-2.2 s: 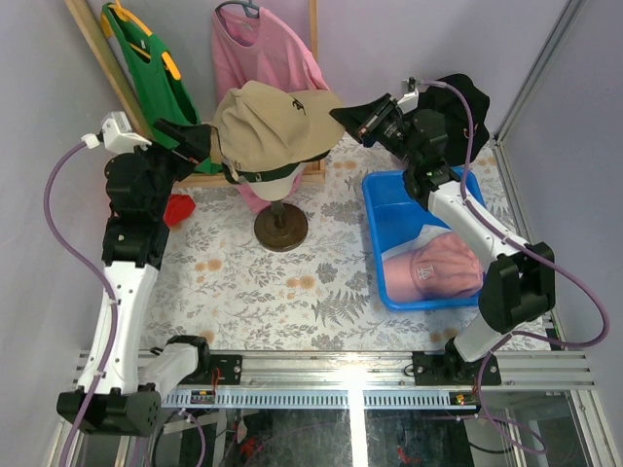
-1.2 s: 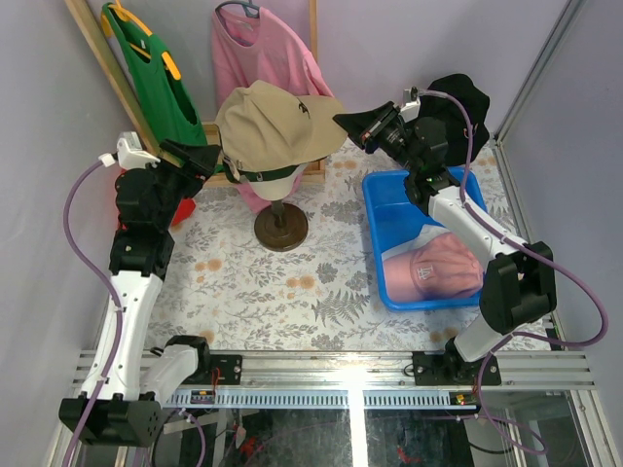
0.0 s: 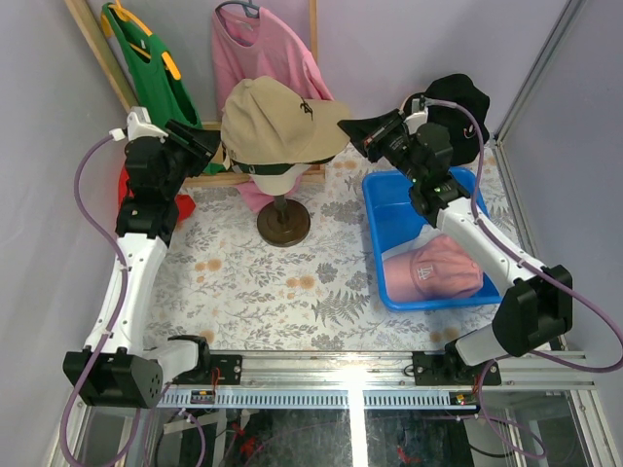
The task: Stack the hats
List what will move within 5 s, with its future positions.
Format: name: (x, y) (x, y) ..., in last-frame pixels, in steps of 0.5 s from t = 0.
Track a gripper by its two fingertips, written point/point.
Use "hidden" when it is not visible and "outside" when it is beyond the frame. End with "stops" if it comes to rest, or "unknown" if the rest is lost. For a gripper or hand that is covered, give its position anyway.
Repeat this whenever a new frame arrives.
robot's left gripper: (211, 142)/(219, 131) (211, 140)/(218, 131) (213, 139)/(218, 133) (219, 138)/(223, 133) (229, 137)/(229, 137) (237, 138)/(237, 138) (234, 131)/(234, 131) (231, 126)/(231, 126) (232, 124)/(232, 124) (226, 128)/(226, 128) (220, 129)/(220, 129)
robot's right gripper: (340, 122)/(340, 123) (339, 106)/(339, 107) (340, 105)/(340, 105) (340, 109)/(340, 110) (341, 113)/(341, 114) (344, 117)/(344, 118) (345, 127)/(345, 128) (342, 135)/(342, 136) (342, 137)/(342, 138) (335, 137)/(335, 138) (329, 140)/(329, 140)

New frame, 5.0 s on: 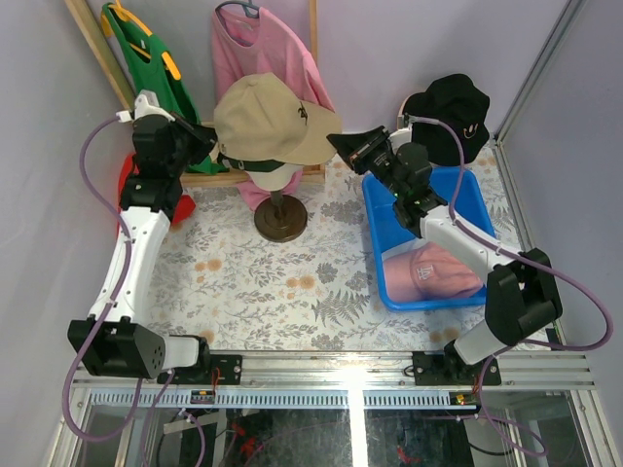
tan baseball cap: (273, 122) (257, 135) stops
dark green cap: (269, 134) (253, 147) stops
mannequin head stand: (272, 167) (258, 177) (256, 182) stops
robot's left gripper: (218, 130)/(218, 130) (201, 141)/(201, 141) (193, 152)/(200, 144) (189, 157)/(200, 144) (173, 161)/(188, 139) (158, 158)/(174, 133) (149, 131)/(163, 103) (159, 126)/(173, 99) (160, 124)/(174, 97) stops
robot's right gripper: (327, 140)/(328, 141) (313, 156)/(313, 156) (310, 163)/(314, 168) (299, 201)/(309, 207) (334, 204)/(346, 209) (405, 214)/(424, 225) (452, 237)/(478, 257) (461, 254)/(485, 276) (477, 263)/(477, 264) (478, 239)/(487, 247) (464, 244)/(490, 265)

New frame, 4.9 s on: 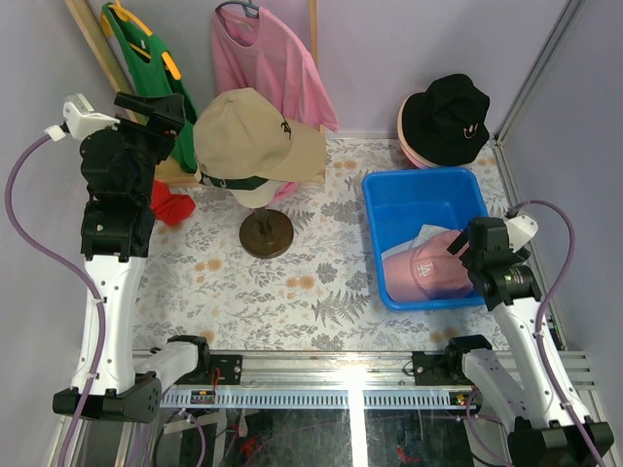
pink LA cap: (434, 268) (433, 267) (451, 251) (453, 200) (417, 112) (360, 90) (307, 100) (281, 107) (266, 105) (250, 90) (235, 75)
robot's left gripper: (163, 121)/(176, 95) (165, 122)/(179, 95) (164, 118)/(177, 91) (166, 101)/(179, 74) (211, 75)/(221, 55) (233, 45)/(226, 32) (244, 38)/(219, 27) (246, 45)/(210, 39) (243, 46)/(213, 41) (229, 48)/(227, 48) (218, 29)/(217, 29)
robot's right gripper: (463, 244)/(491, 266) (472, 253)/(473, 253) (480, 221)/(482, 223) (481, 173)/(483, 175) (452, 67)/(453, 67) (407, 19)/(406, 18) (331, 39)/(329, 39) (305, 40)/(304, 39) (288, 46)/(287, 45) (283, 46)/(282, 46) (283, 47)/(282, 47)

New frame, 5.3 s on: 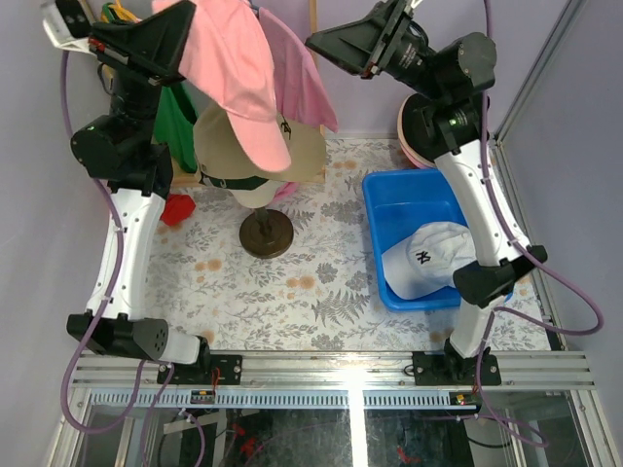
pink LA cap: (226, 66) (249, 41) (268, 30) (264, 40) (233, 54) (221, 59) (226, 59) (228, 62) (203, 82) (187, 104) (215, 103)
robot's left gripper: outside outside outside outside (158, 9)/(158, 10) (144, 42)/(136, 43) (147, 74)/(138, 68) (131, 89)/(123, 77) (116, 91)/(109, 75) (102, 99)/(99, 81) (118, 114)/(115, 95)
robot's right gripper: (308, 35)/(304, 38) (324, 74)/(319, 89) (303, 103)/(292, 125) (317, 90)/(309, 99) (300, 87)/(300, 88) (290, 81)/(290, 81) (286, 75)/(286, 75) (286, 75)/(286, 75) (252, 81)/(252, 82) (243, 112)/(243, 112) (267, 103)/(267, 103)

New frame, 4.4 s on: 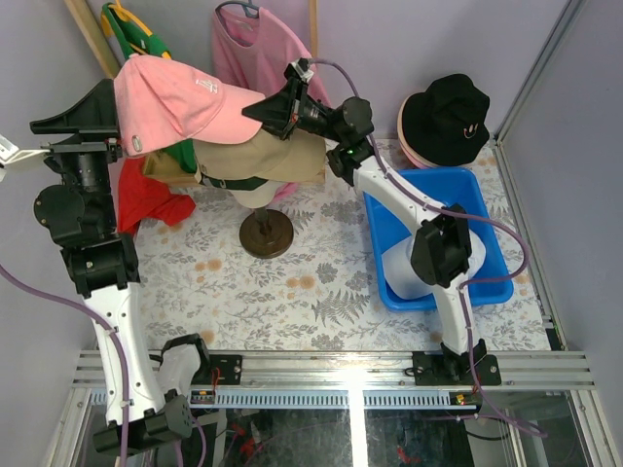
pink LA cap: (183, 104) (214, 102) (230, 102) (240, 110) (248, 117) (255, 121) (256, 125) stops
robot's left gripper: (102, 98)/(98, 79) (118, 113)/(115, 95) (121, 110)/(118, 92) (149, 97)/(153, 77) (172, 99)/(180, 80) (176, 100)/(187, 80) (184, 98)/(197, 79) (178, 113)/(189, 91) (172, 138)/(177, 117) (186, 131)/(188, 120) (191, 129)/(191, 129)
robot's right gripper: (242, 110)/(241, 111) (265, 103)/(265, 103) (282, 105)/(282, 105) (296, 117)/(296, 117) (309, 127)/(308, 127) (314, 138)/(313, 138) (315, 145)/(314, 146) (317, 145)/(315, 148) (320, 140)/(316, 145) (317, 137)/(316, 138) (316, 134)/(316, 135)

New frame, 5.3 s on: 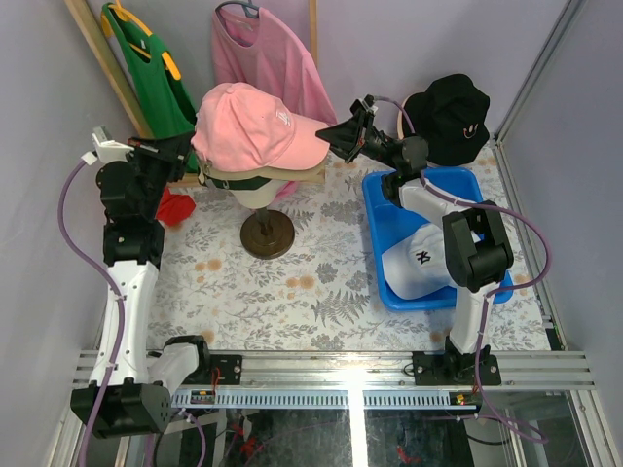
white NY cap: (433, 259) (433, 259) (433, 259) (433, 259) (433, 259) (433, 259) (433, 259) (433, 259) (433, 256) (434, 231) (449, 189)
robot's left gripper: (192, 130)/(192, 130) (182, 125)/(182, 125) (183, 135)/(184, 130) (181, 143)/(184, 130) (158, 138)/(161, 122) (150, 127)/(154, 108) (196, 93)/(206, 76) (224, 97)/(237, 83) (213, 98)/(228, 85) (199, 95)/(215, 80) (220, 66)/(236, 52)
robot's right gripper: (316, 132)/(316, 133) (316, 126)/(316, 127) (316, 124)/(316, 126) (323, 123)/(318, 133) (339, 117)/(333, 130) (368, 138)/(371, 149) (417, 207)/(435, 220) (443, 238)/(465, 254) (452, 251)/(459, 256) (453, 227)/(453, 227) (450, 159)/(450, 159)

